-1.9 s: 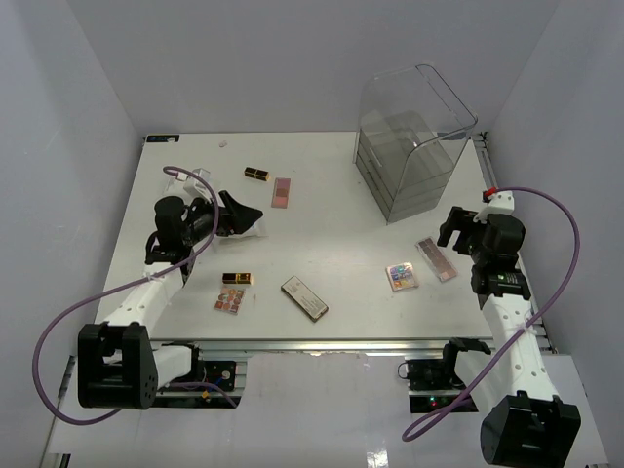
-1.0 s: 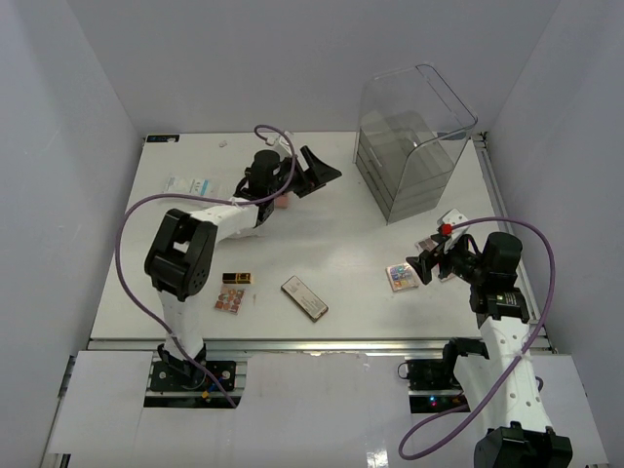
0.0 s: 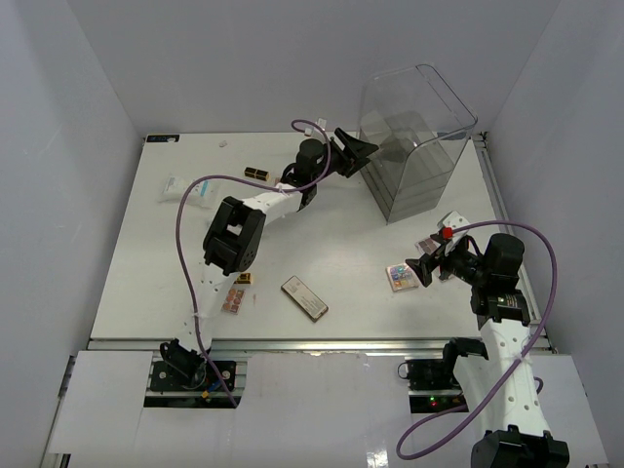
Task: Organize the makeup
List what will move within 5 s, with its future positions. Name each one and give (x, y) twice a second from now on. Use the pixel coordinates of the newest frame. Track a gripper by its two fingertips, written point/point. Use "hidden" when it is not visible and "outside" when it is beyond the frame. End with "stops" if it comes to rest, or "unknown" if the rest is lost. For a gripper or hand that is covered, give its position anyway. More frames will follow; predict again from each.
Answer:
clear acrylic makeup organizer: (411, 144) (413, 144) (413, 145) (408, 147) (403, 150) stops
robot's left gripper: (369, 160)/(377, 147) (374, 153)/(378, 146) (376, 154)/(377, 153) (363, 158)/(363, 158) (349, 145)/(349, 145) (349, 144)/(349, 144) (349, 140)/(349, 139) (349, 136)/(350, 136) (341, 140)/(345, 129) (280, 164)/(290, 152) (255, 171)/(271, 151)
robot's right gripper: (406, 259)/(430, 236) (407, 258)/(431, 236) (407, 258)/(432, 236) (404, 259)/(427, 237) (388, 229)/(407, 204) (383, 185)/(400, 180) (377, 172)/(390, 173) (378, 163)/(383, 164) (379, 162)/(380, 162) (379, 158)/(380, 158) (379, 157)/(379, 157)

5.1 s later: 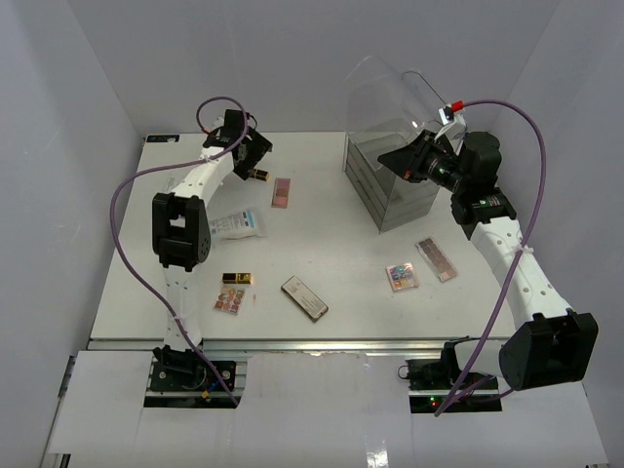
white packet with blue label: (236, 226) (236, 226) (236, 226) (236, 226) (239, 225) (255, 211) (312, 194) (357, 173) (380, 159) (389, 177) (389, 177)
robot's left gripper: (253, 171)/(269, 151) (252, 183)/(265, 165) (226, 198)/(247, 177) (214, 237)/(226, 212) (228, 234)/(234, 218) (239, 222)/(239, 220) (298, 191)/(299, 189) (347, 169)/(347, 168) (370, 159)/(370, 158) (377, 162)/(382, 154) (361, 171)/(368, 163)

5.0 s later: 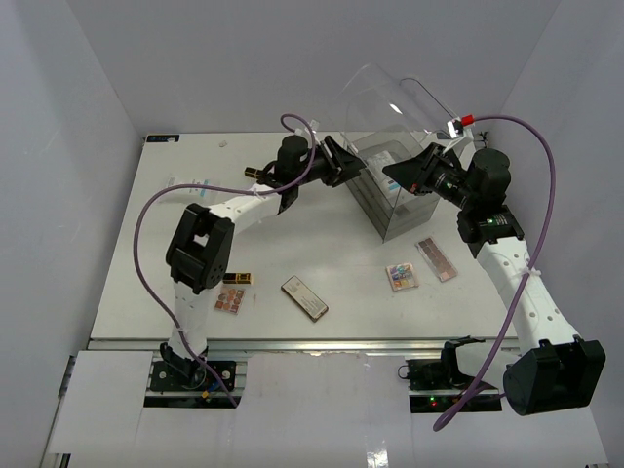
white packet with blue label: (190, 190) (190, 190) (190, 190) (190, 190) (192, 190) (199, 192) (212, 197) (252, 196) (295, 213) (312, 241) (306, 251)
robot's left gripper: (358, 171)/(365, 163) (249, 196)/(259, 181) (180, 215)/(190, 191) (176, 206)/(184, 184) (186, 206)/(190, 192) (189, 194)/(189, 194) (205, 199)/(205, 199) (243, 183)/(243, 183) (291, 208)/(291, 208) (303, 235)/(303, 235) (293, 256)/(295, 254)

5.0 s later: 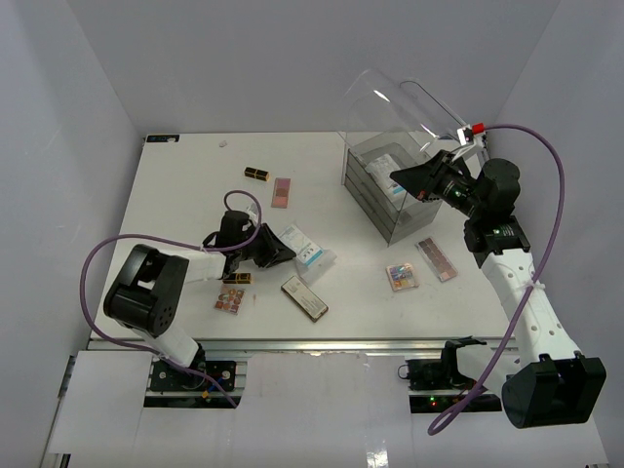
white packet with blue label: (306, 252) (306, 252) (307, 251) (320, 236) (356, 197) (375, 176) (399, 157) (401, 161) (405, 161) stops
robot's left gripper: (292, 256)/(295, 254) (285, 257)/(297, 248) (294, 248)/(294, 248) (308, 242)/(308, 242) (345, 194)/(345, 194) (364, 172)/(364, 172) (388, 157)/(389, 154) (375, 173)/(380, 166) (316, 212)/(322, 207) (294, 212)/(303, 208) (289, 223)/(302, 215)
robot's right gripper: (392, 172)/(393, 172) (393, 172)/(394, 172) (393, 172)/(394, 172) (394, 171)/(395, 171) (395, 171)/(395, 172) (395, 172)/(395, 172) (395, 173)/(396, 173) (397, 172)/(397, 172) (398, 182)/(399, 182) (394, 202)/(412, 198) (397, 250)/(418, 224)

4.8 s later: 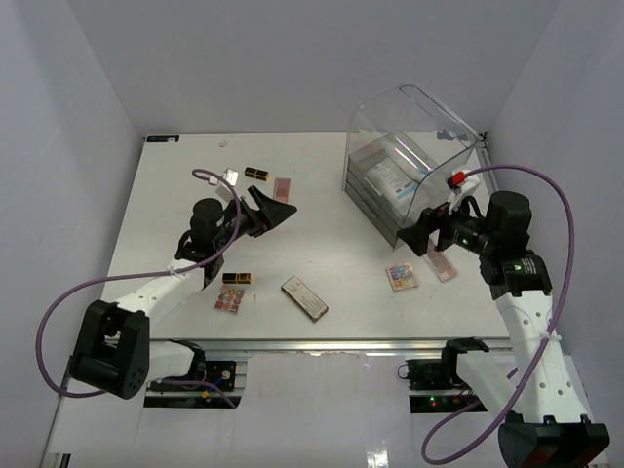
robot's left gripper: (281, 216)/(296, 209) (326, 223)/(336, 215) (359, 203)/(366, 195) (369, 193)/(371, 190) (360, 197)/(360, 197) (338, 213)/(338, 213) (329, 216)/(337, 209) (264, 203)/(285, 198) (206, 233)/(232, 221) (166, 257)/(193, 245) (164, 263)/(189, 250)
robot's right gripper: (397, 231)/(422, 217) (389, 267)/(399, 242) (409, 256)/(422, 234) (412, 257)/(424, 234) (414, 257)/(427, 235) (415, 257)/(428, 235) (414, 258)/(429, 235) (398, 263)/(410, 239) (336, 279)/(338, 250) (251, 284)/(255, 255) (243, 290)/(248, 261)

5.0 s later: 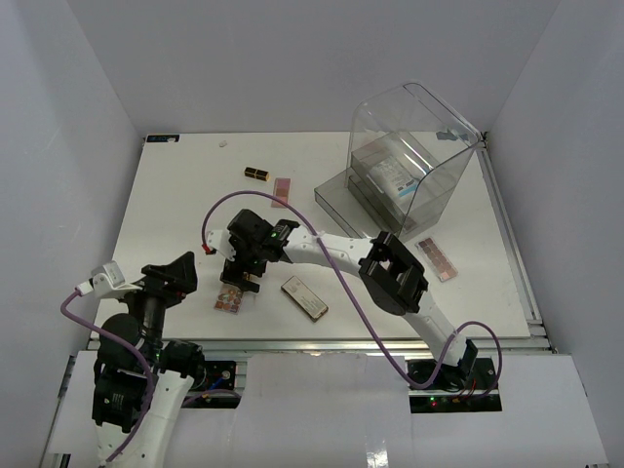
black and gold lipstick: (237, 278) (237, 278) (237, 278) (235, 277) (271, 245) (336, 214) (359, 215) stops
robot's left gripper: (164, 263)/(189, 250) (165, 264)/(190, 250) (166, 264)/(191, 250) (166, 264)/(190, 250) (169, 262)/(194, 250) (213, 257)/(238, 248) (236, 254)/(258, 243) (247, 213)/(267, 196) (249, 180)/(259, 167) (248, 184)/(258, 168) (255, 180)/(262, 165)
robot's right gripper: (243, 290)/(248, 260) (244, 287)/(247, 261) (246, 283)/(248, 264) (246, 279)/(246, 271) (282, 238)/(283, 229) (357, 216)/(362, 209) (361, 221)/(376, 206) (356, 241)/(364, 210) (377, 267)/(382, 237) stops

